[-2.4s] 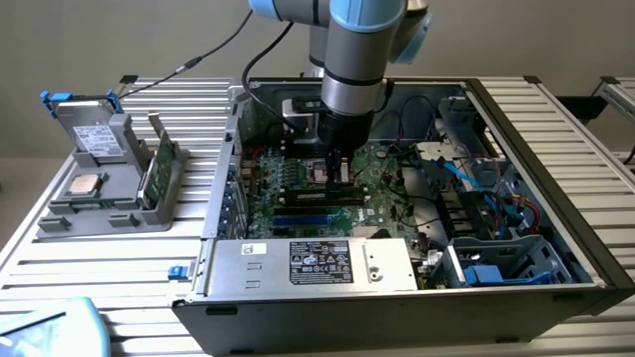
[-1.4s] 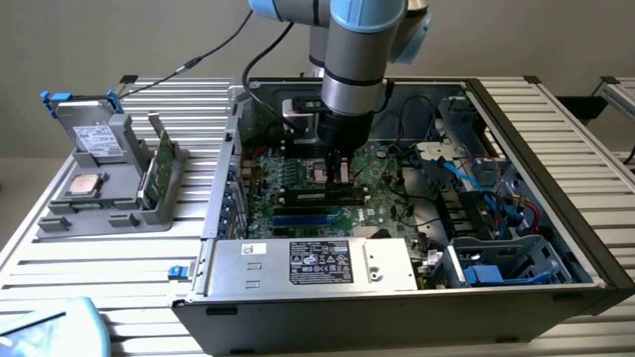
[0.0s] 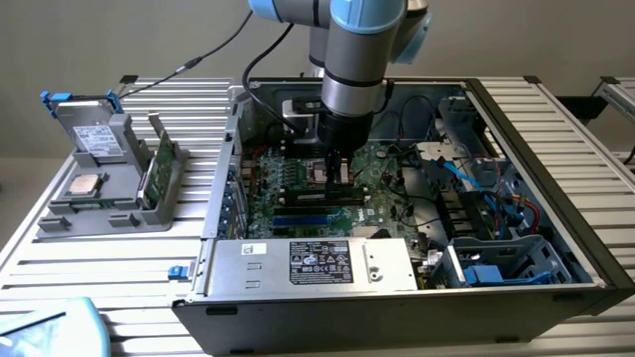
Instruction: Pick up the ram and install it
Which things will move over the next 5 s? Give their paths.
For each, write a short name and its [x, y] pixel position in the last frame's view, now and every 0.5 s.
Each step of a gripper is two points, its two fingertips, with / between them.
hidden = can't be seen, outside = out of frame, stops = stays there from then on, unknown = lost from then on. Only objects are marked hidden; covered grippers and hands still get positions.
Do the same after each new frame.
gripper: [330, 194]/[330, 196] [330, 194]/[330, 197] [329, 190]/[331, 201] [329, 187]/[332, 200] [330, 184]/[332, 196] [330, 181]/[332, 194] [330, 183]/[332, 192] stops

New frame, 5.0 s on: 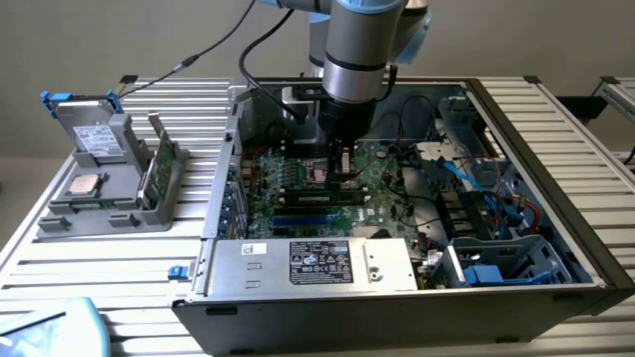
gripper: [331, 187]/[331, 187] [340, 187]/[340, 187] [347, 187]/[347, 187] [347, 190]/[347, 190] [346, 192]/[346, 192] [346, 189]/[346, 190] [341, 188]/[341, 189] [334, 189]/[334, 189] [326, 189]/[326, 189] stops

